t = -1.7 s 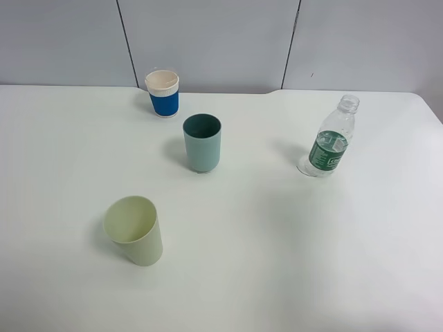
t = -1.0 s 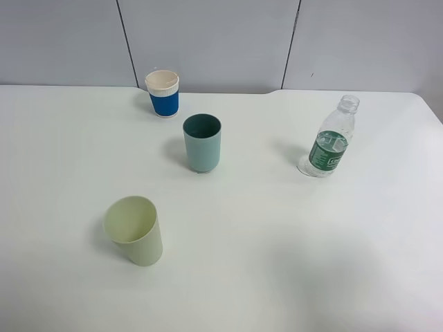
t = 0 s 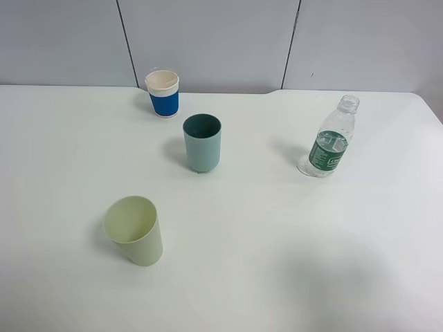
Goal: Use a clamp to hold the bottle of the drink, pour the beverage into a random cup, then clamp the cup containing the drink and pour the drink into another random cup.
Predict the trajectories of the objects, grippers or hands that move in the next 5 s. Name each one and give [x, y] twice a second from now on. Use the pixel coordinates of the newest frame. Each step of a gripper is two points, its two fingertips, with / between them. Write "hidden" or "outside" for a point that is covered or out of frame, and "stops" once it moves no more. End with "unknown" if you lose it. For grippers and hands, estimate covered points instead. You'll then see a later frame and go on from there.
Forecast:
black two-finger gripper: outside outside outside outside outside outside outside outside [35, 151]/[0, 119] [69, 166]/[23, 130] [101, 164]/[51, 130]

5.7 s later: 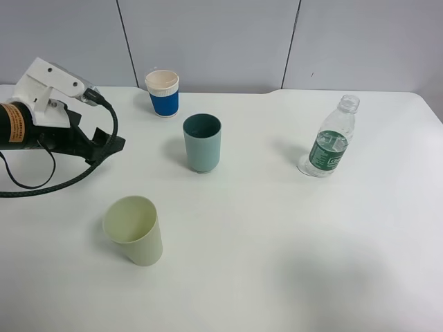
teal cup: [202, 142] [202, 142] [202, 142] [202, 142] [202, 142] [202, 142] [202, 142] [202, 143] [204, 142] [205, 134] [202, 103]
black two-finger gripper: [125, 141]/[80, 116] [137, 152]/[106, 121] [148, 161]/[128, 126] [158, 167]/[146, 131] [183, 166]/[177, 128] [198, 169]/[192, 129] [207, 169]/[198, 129] [219, 171]/[211, 131] [219, 163]/[211, 134] [218, 156]/[211, 127] [219, 122]/[204, 97]

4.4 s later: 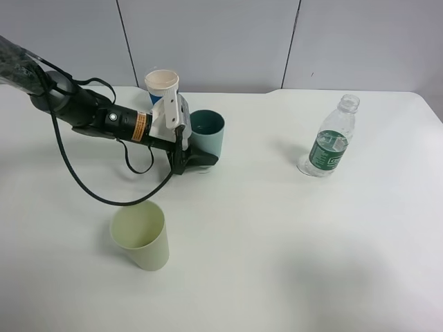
teal cup: [206, 138] [204, 106] [183, 85] [147, 92] [119, 90] [123, 112] [123, 131] [117, 137] [105, 135] [92, 135] [91, 147]
black two-finger gripper: [218, 160]/[211, 131] [220, 125]/[206, 100] [207, 100]/[183, 80] [168, 103]/[139, 85] [147, 100]/[112, 83] [151, 130]/[109, 105] [152, 154]/[105, 119] [148, 162]/[101, 119] [139, 160]/[93, 115] [128, 158]/[85, 113] [125, 167]/[92, 119]

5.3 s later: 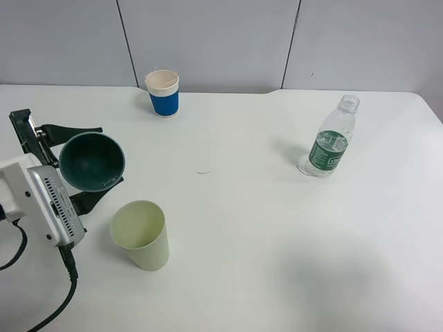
teal cup: [92, 162] [96, 169] [97, 171] stops
black two-finger gripper: [123, 179]/[102, 129] [121, 187]/[107, 134] [119, 187]/[109, 134] [116, 187]/[110, 135] [115, 185]/[110, 134] [114, 183]/[109, 132] [113, 181]/[109, 132] [112, 180]/[110, 132] [111, 179]/[111, 132] [111, 177]/[113, 133] [111, 174]/[116, 138]

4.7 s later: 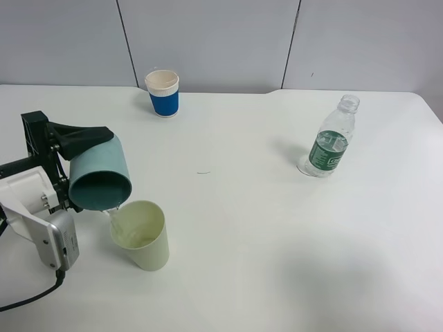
teal cup: [100, 172] [101, 172] [102, 174] [102, 174] [99, 170] [89, 154] [86, 119] [84, 61] [120, 60] [155, 86] [181, 111]
black two-finger gripper: [111, 176]/[113, 134] [111, 172]/[118, 139] [111, 167]/[123, 145] [111, 167]/[124, 146] [116, 178]/[115, 136] [120, 173]/[93, 124] [124, 142]/[77, 102] [122, 86]/[72, 59] [150, 83]/[104, 59] [181, 105]/[143, 80] [202, 134]/[176, 102]

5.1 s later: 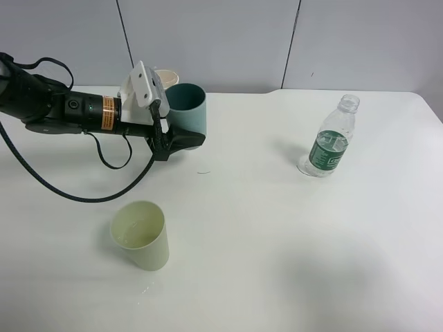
teal cup: [186, 116] [190, 121] [195, 128] [196, 133] [194, 136] [195, 138] [198, 139] stops
black two-finger gripper: [205, 138]/[181, 106] [205, 145]/[192, 111] [208, 152]/[201, 118] [208, 156]/[203, 122] [205, 159]/[201, 125] [206, 160]/[202, 127] [209, 162]/[206, 128] [213, 163]/[209, 129] [209, 145]/[203, 110] [195, 117]/[187, 81] [138, 62]/[116, 39]

